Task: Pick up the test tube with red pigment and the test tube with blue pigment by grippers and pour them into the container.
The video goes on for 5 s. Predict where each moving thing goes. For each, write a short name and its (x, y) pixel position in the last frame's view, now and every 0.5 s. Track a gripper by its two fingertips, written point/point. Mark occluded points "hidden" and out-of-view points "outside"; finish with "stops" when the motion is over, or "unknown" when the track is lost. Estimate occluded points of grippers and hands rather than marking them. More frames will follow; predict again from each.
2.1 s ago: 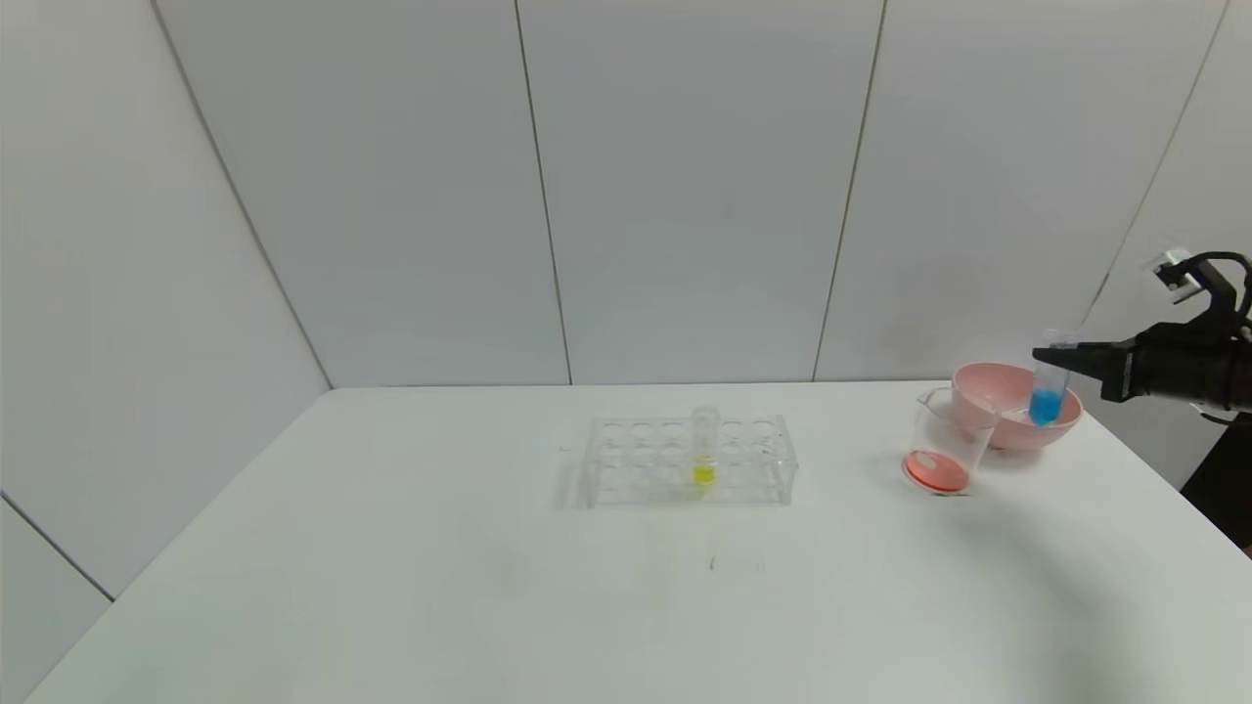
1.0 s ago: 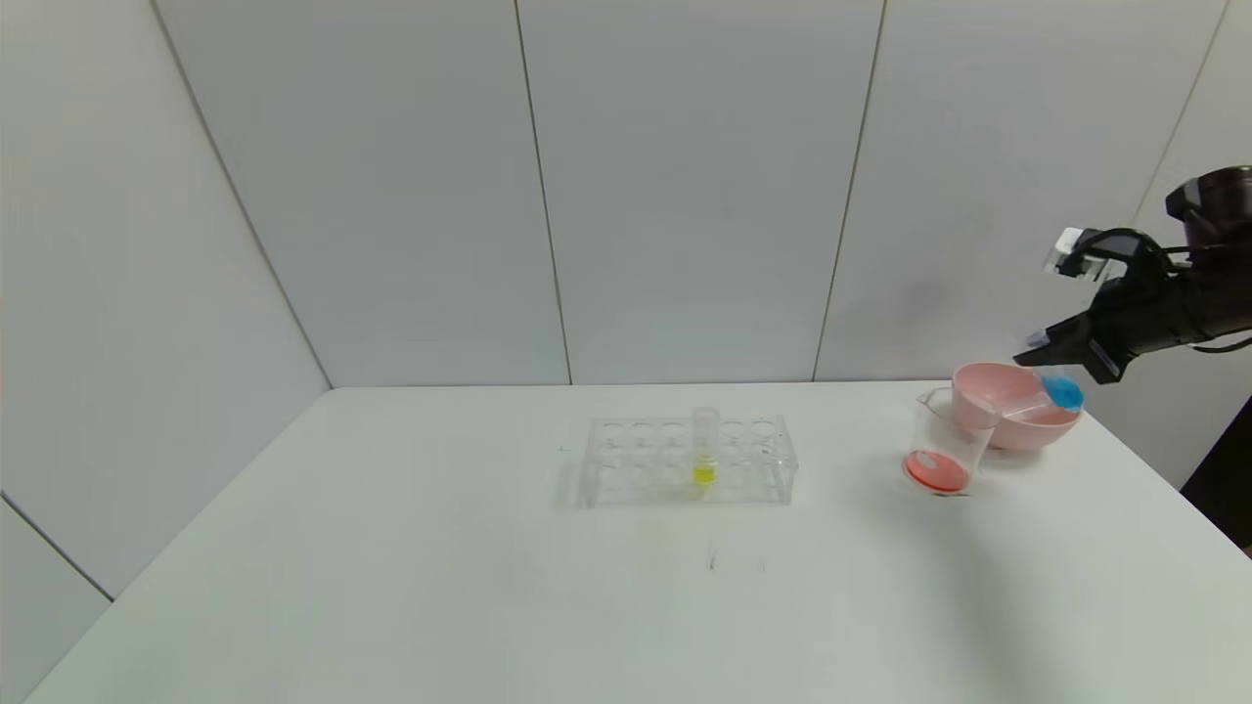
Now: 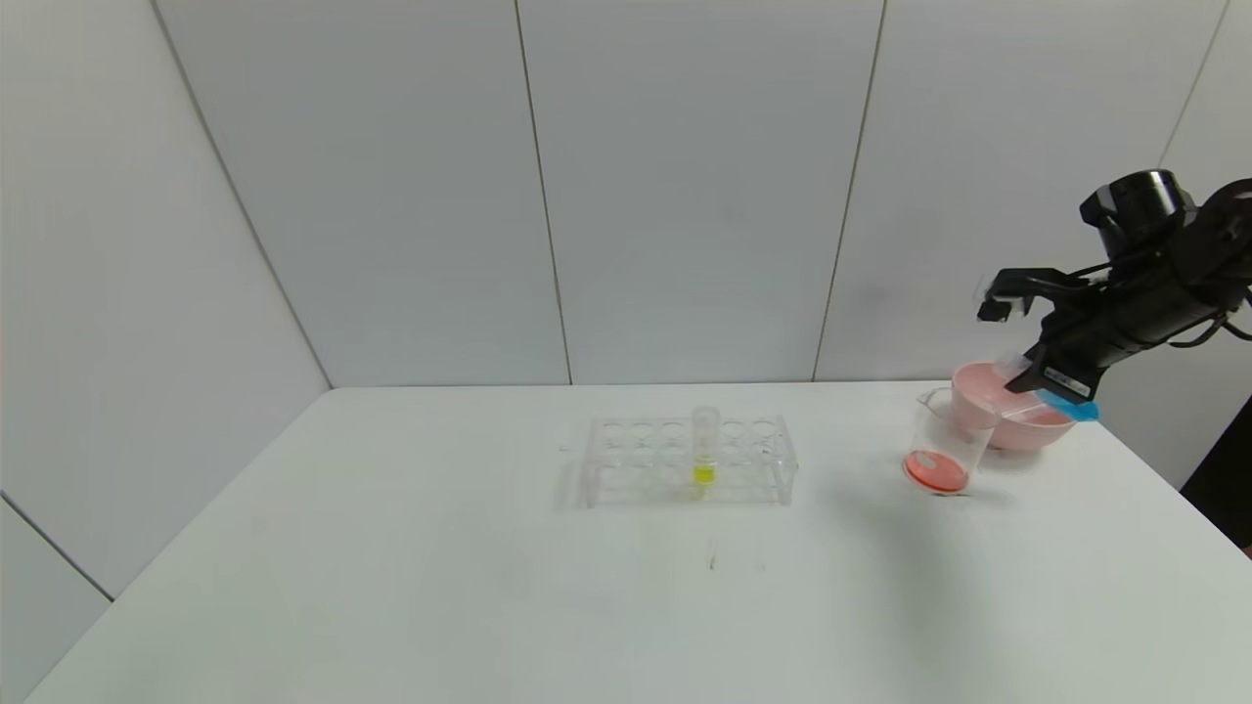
test tube with blue pigment: (1049, 389) (1056, 396) (1054, 403) (1052, 406) (1051, 409) (1058, 396) (1057, 380) (1051, 375) (1046, 371) (1025, 379) (1015, 405)
robot's right gripper: (1012, 385)/(1019, 368) (1020, 396)/(1026, 377) (1016, 406)/(1019, 387) (1017, 416)/(1020, 396) (1012, 416)/(1013, 396) (1021, 405)/(1020, 383) (1022, 390)/(1019, 368) (1020, 381)/(1014, 360) (1015, 378)/(1009, 356) (990, 389)/(990, 368) (975, 398)/(982, 381)

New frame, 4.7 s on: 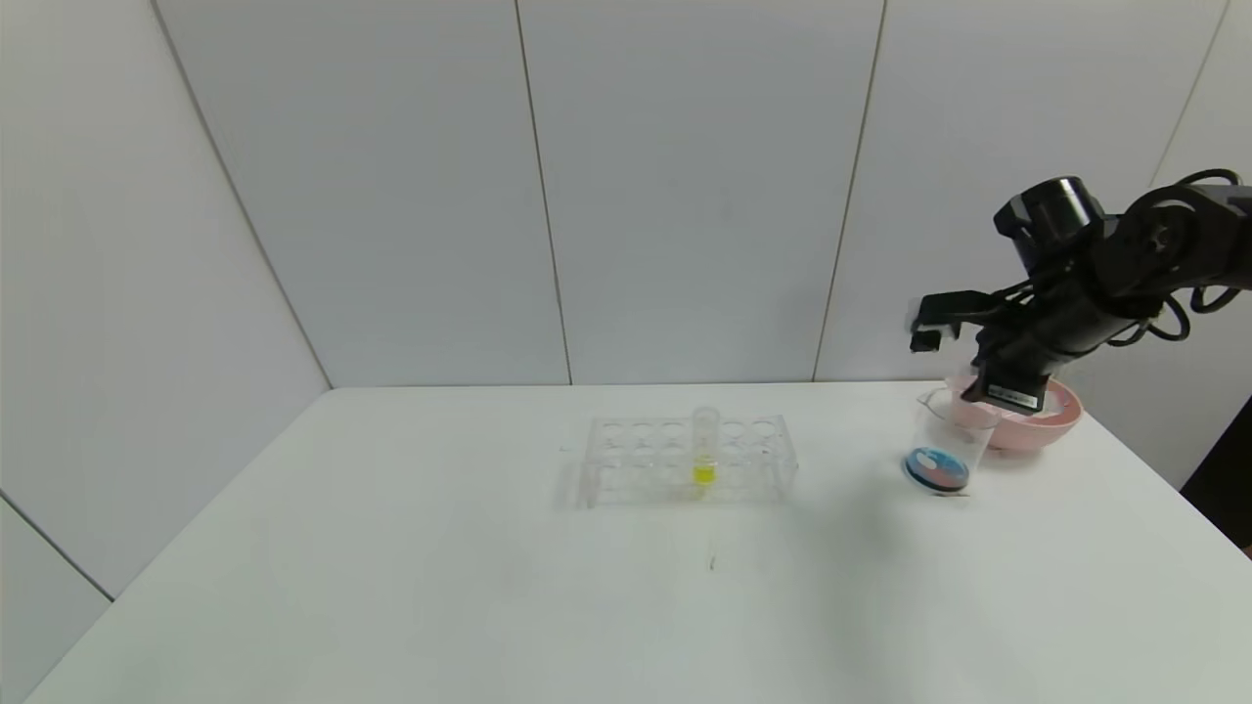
test tube with blue pigment: (1007, 393) (1022, 415) (1061, 414) (1102, 410) (1100, 383) (1060, 362) (1030, 378) (1019, 404) stops
robot's right gripper: (972, 393)/(976, 374) (986, 402)/(996, 386) (1020, 406)/(1039, 397) (1094, 379)/(1115, 378) (1109, 356)/(1130, 355) (1057, 319)/(1077, 318) (1026, 339)/(1046, 339) (1010, 330)/(1063, 329) (943, 322)/(1008, 318) (1001, 304)/(1089, 298) outside

